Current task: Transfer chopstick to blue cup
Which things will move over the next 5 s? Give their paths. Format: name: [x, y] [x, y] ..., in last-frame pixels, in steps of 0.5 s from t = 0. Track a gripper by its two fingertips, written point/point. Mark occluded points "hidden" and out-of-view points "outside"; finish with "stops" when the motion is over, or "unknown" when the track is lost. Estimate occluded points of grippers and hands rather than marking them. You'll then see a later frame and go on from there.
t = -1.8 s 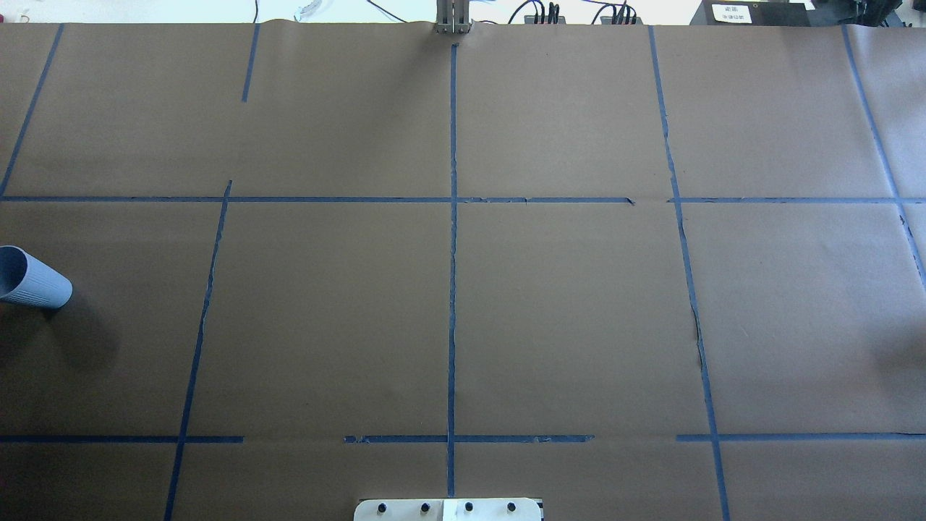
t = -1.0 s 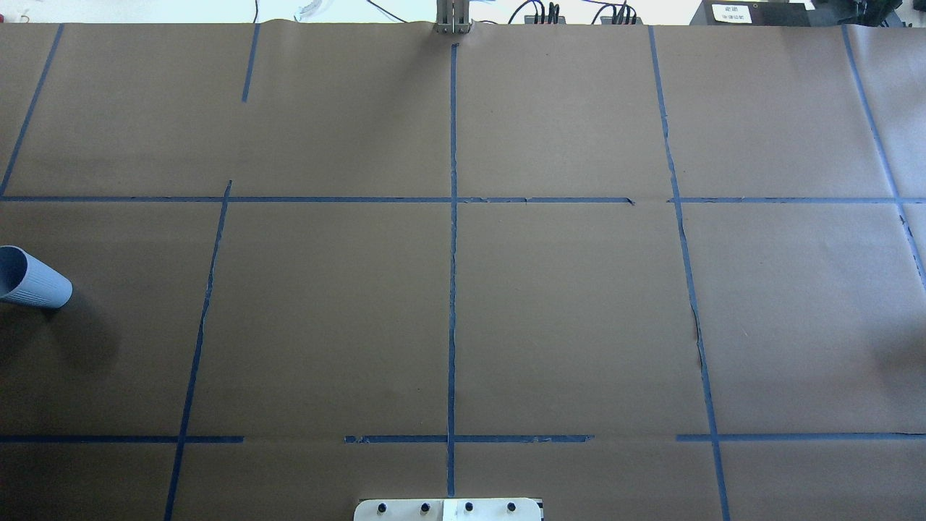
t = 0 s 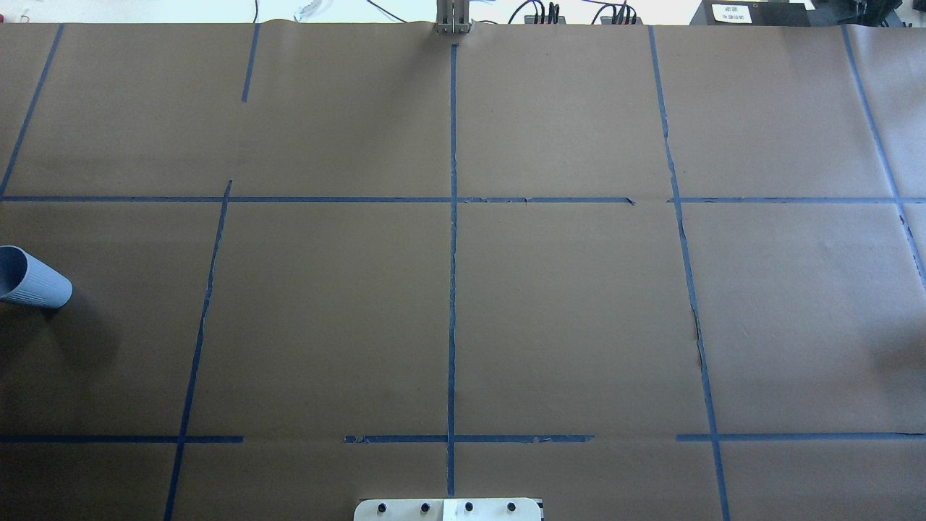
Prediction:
blue cup: [30, 278] [30, 278] [30, 278] [30, 278] [27, 281] [33, 235] [100, 183] [297, 218] [429, 254] [452, 267] [454, 270]
robot's left gripper: outside outside outside outside/[4, 287] outside outside [103, 189]/[106, 188] [336, 242]/[339, 242] [413, 270]/[416, 270] [429, 282]/[432, 282] [429, 282]/[431, 281]

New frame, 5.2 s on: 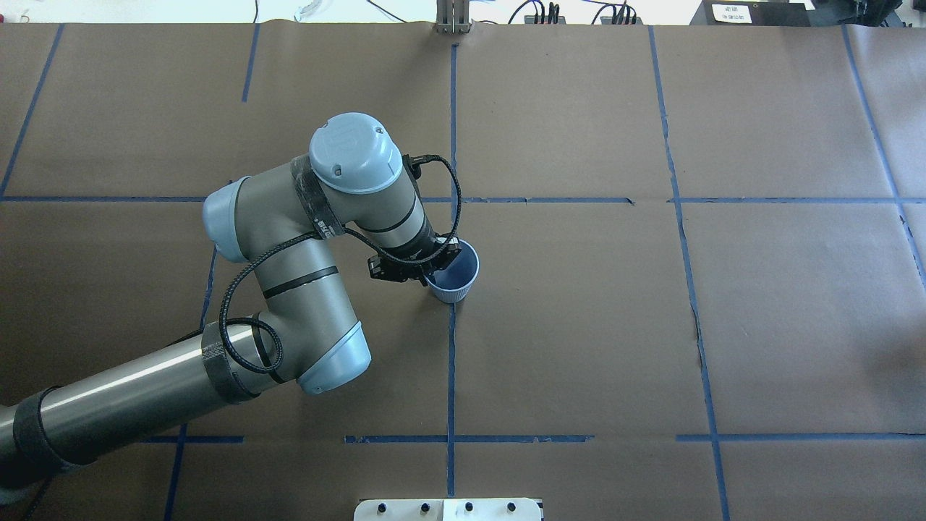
robot's left gripper: [426, 282]/[429, 281] [408, 282]/[440, 272] [367, 259]/[428, 239] [320, 245]/[385, 227] [313, 242]/[377, 224] stops

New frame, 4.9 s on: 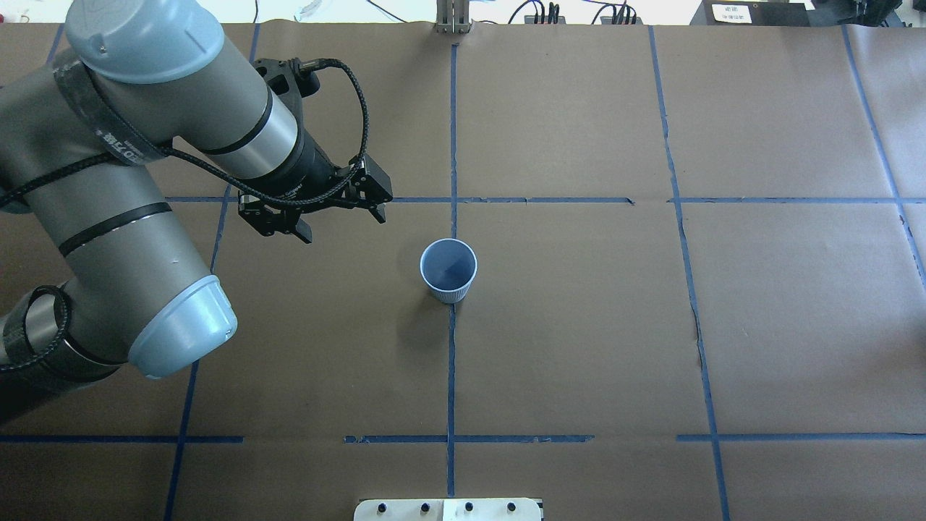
pink chopstick: hidden hidden hidden hidden hidden hidden hidden hidden hidden [851, 90] [711, 128]
robot's left gripper: [312, 236]/[379, 218] [313, 237]/[380, 218] [312, 237]/[380, 218] [312, 237]/[380, 219] [313, 237]/[381, 218] [313, 236]/[381, 217] [313, 236]/[383, 217] [311, 237]/[381, 218] [258, 214]/[327, 195] [103, 132]/[178, 131] outside/[24, 84]
robot's right gripper: outside outside outside outside outside outside outside outside outside outside [659, 121]/[667, 124]

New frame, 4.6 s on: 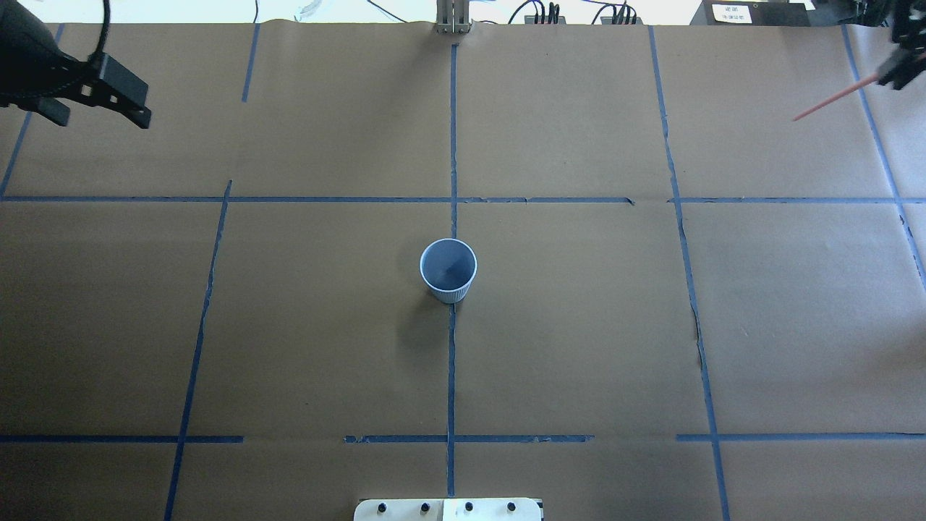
pink chopstick: [851, 90] [674, 138] [498, 187] [428, 231] [434, 248] [428, 286] stops
robot's left gripper: [73, 120]/[149, 122] outside outside outside outside outside outside outside outside outside outside
robot's right gripper: [873, 84]/[881, 87] [617, 132]/[625, 135] [461, 204]/[469, 206] [413, 241]/[420, 243] [431, 252]/[438, 253] [422, 245]/[470, 259] [479, 215]/[551, 231] [616, 184]/[685, 184] [759, 180]/[827, 176] [925, 180]/outside outside

